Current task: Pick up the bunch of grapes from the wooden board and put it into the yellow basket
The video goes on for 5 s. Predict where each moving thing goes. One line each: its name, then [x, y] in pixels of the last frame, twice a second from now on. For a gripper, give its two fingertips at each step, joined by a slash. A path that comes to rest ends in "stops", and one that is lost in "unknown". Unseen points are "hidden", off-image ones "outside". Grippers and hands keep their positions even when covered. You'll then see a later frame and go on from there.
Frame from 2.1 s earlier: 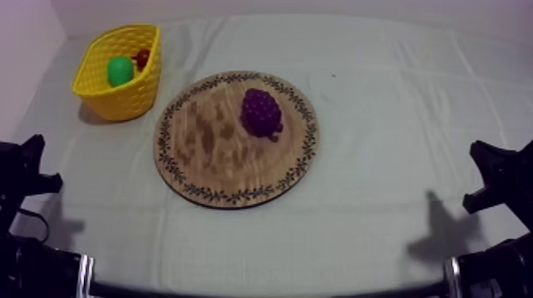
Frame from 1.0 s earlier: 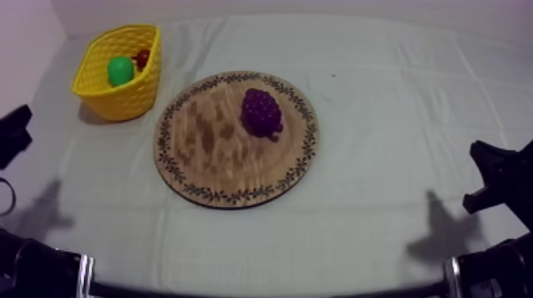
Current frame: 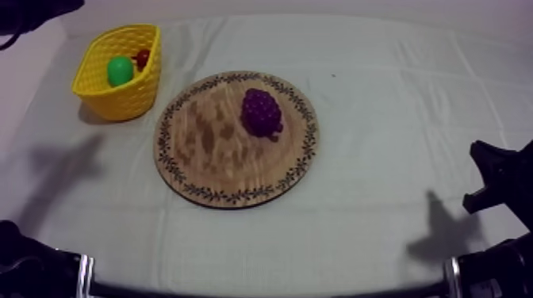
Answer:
purple bunch of grapes: [261, 113] [261, 113] [261, 113] [261, 113] [261, 113] [261, 113] [261, 113] [262, 114] [243, 98] [220, 77] [163, 57]
robot's left gripper: [82, 6]/[82, 6] outside [219, 24]/[219, 24] [205, 44]/[261, 49] [205, 65]/[269, 70] [218, 92]/[277, 95] [233, 108]/[287, 112] [236, 114]/[287, 118] [241, 110]/[277, 114] [232, 87]/[271, 91] [148, 54]/[188, 62]

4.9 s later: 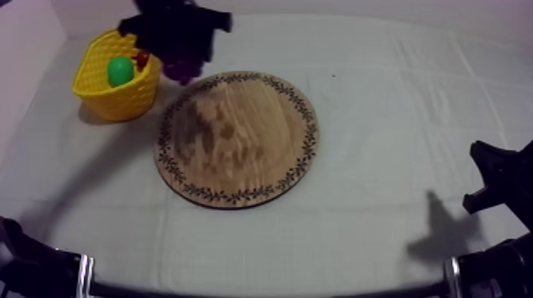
purple bunch of grapes: [181, 61] [94, 42] [97, 20] [108, 34] [114, 54] [113, 57] [122, 82] stops
robot's left gripper: [171, 57]/[211, 63] [91, 33]/[128, 41] [89, 16]/[125, 17] [103, 36]/[135, 36] [109, 54]/[139, 54] [99, 47]/[139, 46] [73, 24]/[113, 18] [35, 0]/outside [16, 37]/[16, 37] [23, 110]/[23, 110] [39, 135]/[39, 135]

